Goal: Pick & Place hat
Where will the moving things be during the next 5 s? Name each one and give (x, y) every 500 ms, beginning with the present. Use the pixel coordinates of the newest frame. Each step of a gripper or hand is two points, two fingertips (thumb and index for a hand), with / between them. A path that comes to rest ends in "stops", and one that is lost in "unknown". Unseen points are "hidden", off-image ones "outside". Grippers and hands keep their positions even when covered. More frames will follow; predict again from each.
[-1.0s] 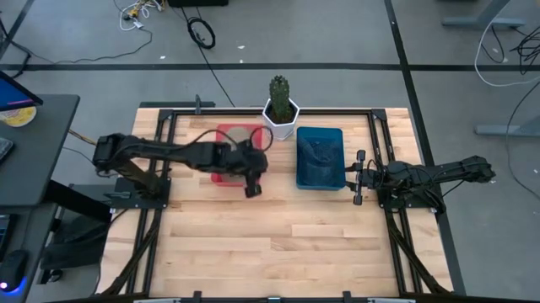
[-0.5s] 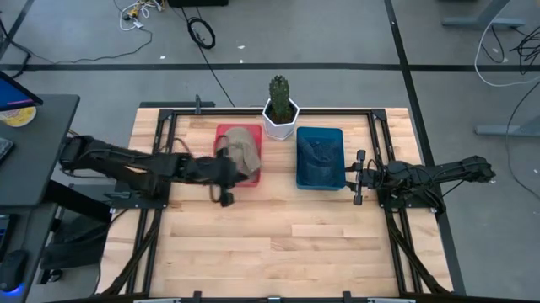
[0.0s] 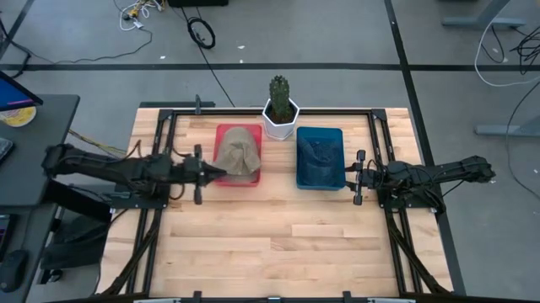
robot's left gripper: (228, 172)/(228, 173) (207, 170)/(207, 171) (199, 169)/(199, 171) (195, 174)/(195, 176) (196, 177)/(196, 179) (206, 181)/(206, 183) (210, 186)/(210, 187) stops

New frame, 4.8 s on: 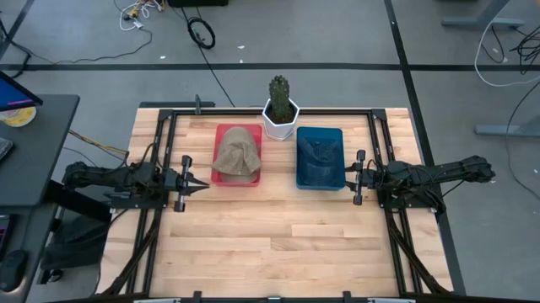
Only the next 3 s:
human hand: outside outside (0, 301)/(3, 289) (0, 278)/(8, 256) stops
robot's left gripper: (210, 185)/(209, 187) (210, 185)/(209, 187) (211, 189)/(211, 191) (212, 189)/(211, 191) (216, 194)/(215, 195) stops

